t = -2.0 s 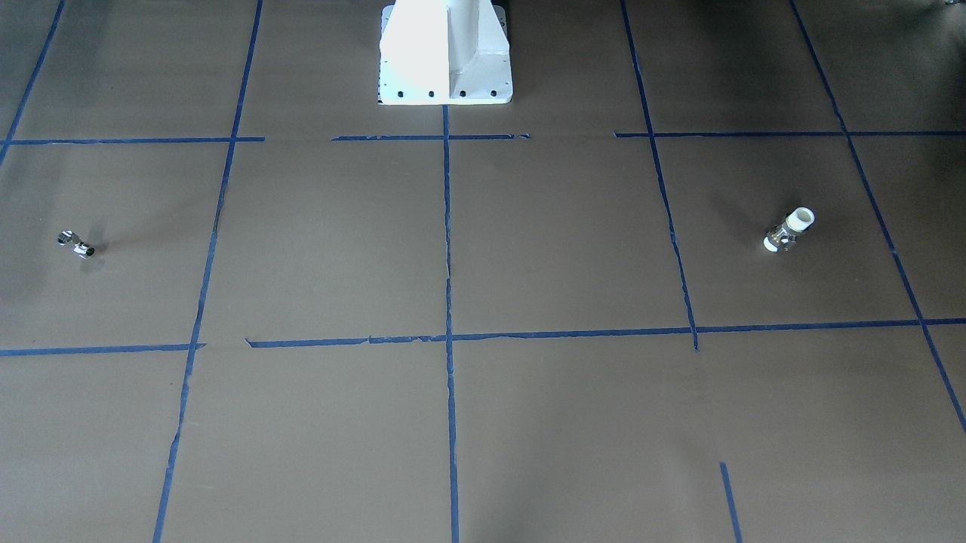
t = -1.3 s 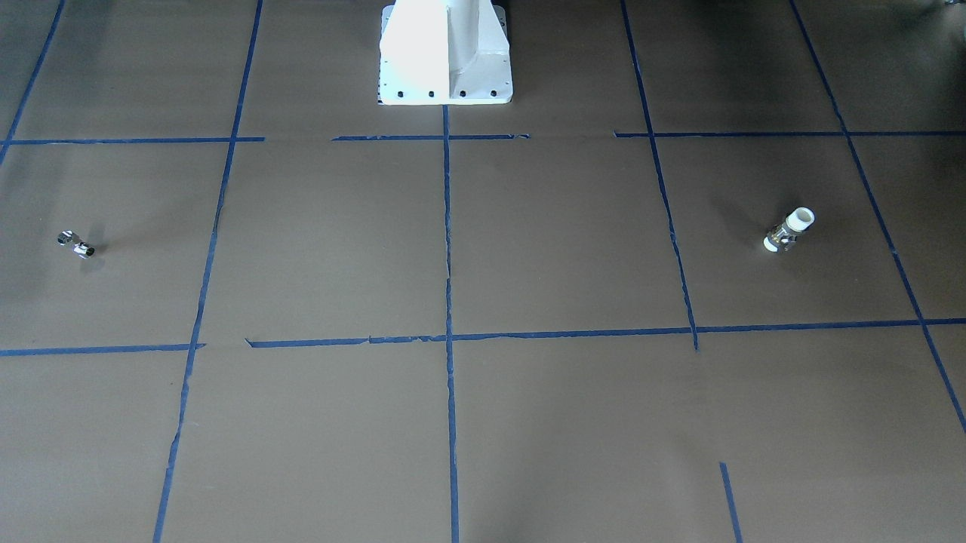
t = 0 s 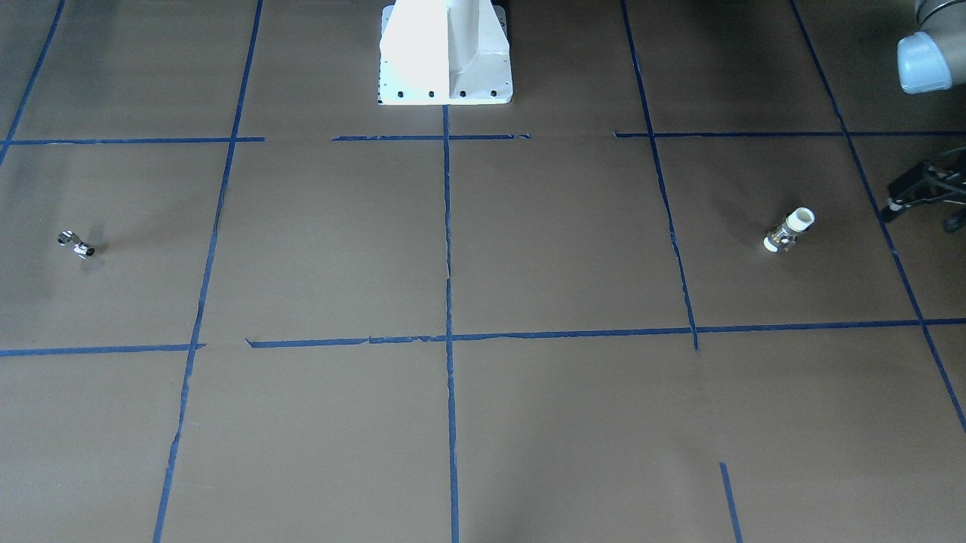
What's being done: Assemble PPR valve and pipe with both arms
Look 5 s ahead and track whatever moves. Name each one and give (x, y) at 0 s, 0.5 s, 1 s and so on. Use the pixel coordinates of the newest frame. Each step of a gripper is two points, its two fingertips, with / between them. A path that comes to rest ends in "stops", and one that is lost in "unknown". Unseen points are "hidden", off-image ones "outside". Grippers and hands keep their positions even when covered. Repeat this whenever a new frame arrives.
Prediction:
white PPR valve with metal body: (789, 229) (789, 229) (788, 229) (785, 229) (783, 229) (745, 227) (690, 225) (586, 229) (482, 233) (446, 232) (446, 229)
robot's left gripper: (942, 228)/(885, 219) (849, 230)/(797, 225) (823, 228)/(772, 225) (814, 228)/(767, 226) (797, 230)/(772, 228) (773, 229)/(747, 225) (702, 226)/(673, 221) (565, 223)/(536, 219) (472, 238)/(445, 235) (456, 228)/(430, 225) (459, 229)/(431, 226)

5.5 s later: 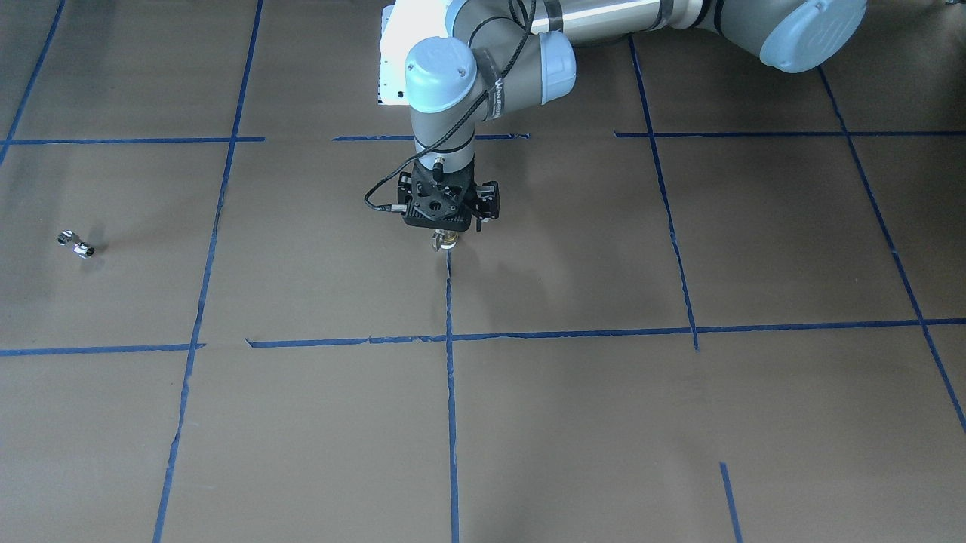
robot's left gripper: (476, 228)/(423, 222) (514, 229)/(456, 220) (683, 263)/(624, 247) (915, 267)/(848, 248) outside/(963, 194) outside stops
robot's right gripper: outside outside outside outside outside outside (26, 227)/outside (68, 233)/(5, 251) (89, 233)/(30, 251) (95, 237)/(57, 250) (88, 240)/(68, 248)

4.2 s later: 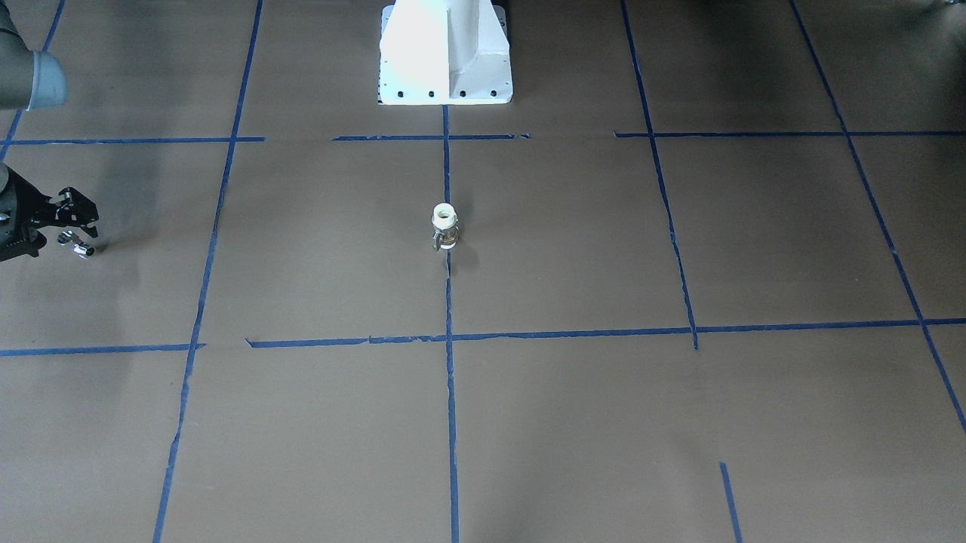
small chrome pipe fitting: (75, 243) (75, 243) (75, 243) (118, 247) (182, 254) (252, 251) (332, 231) (413, 210) (445, 201) stops
robot's right gripper: (94, 233)/(39, 252) (91, 240)/(66, 249) (88, 240)/(67, 248) (93, 238)/(74, 245) (148, 253)/(128, 263) (264, 248)/(246, 261) (344, 223)/(327, 234) (421, 198)/(403, 207) (467, 193)/(450, 200) (458, 193)/(442, 200) (455, 196)/(439, 202)

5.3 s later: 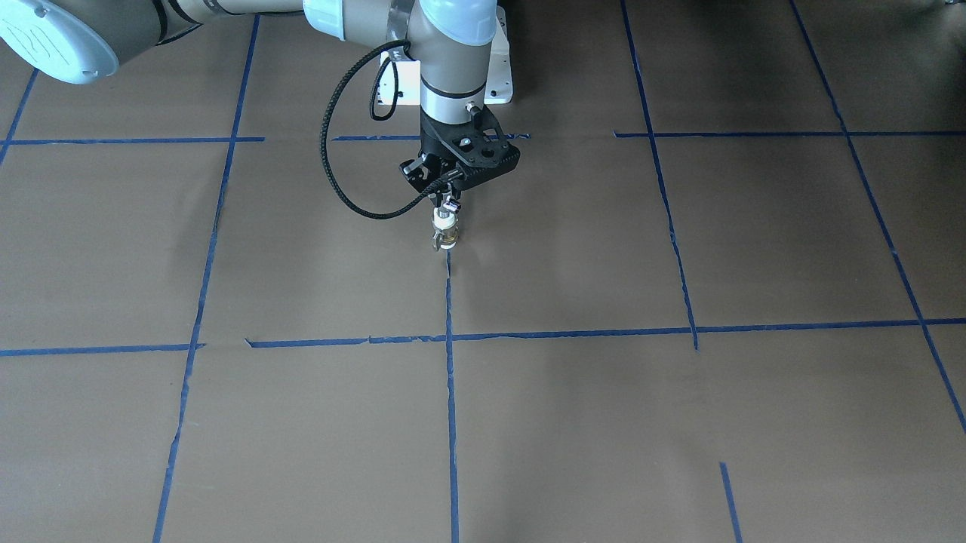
robot's right gripper: (454, 196)/(438, 203) (454, 196)/(438, 203) (454, 195)/(439, 202) (451, 196)/(436, 203) (454, 195)/(435, 203) (470, 183)/(423, 203) (438, 211)/(383, 233) (277, 287)/(209, 318) (31, 308)/outside outside outside

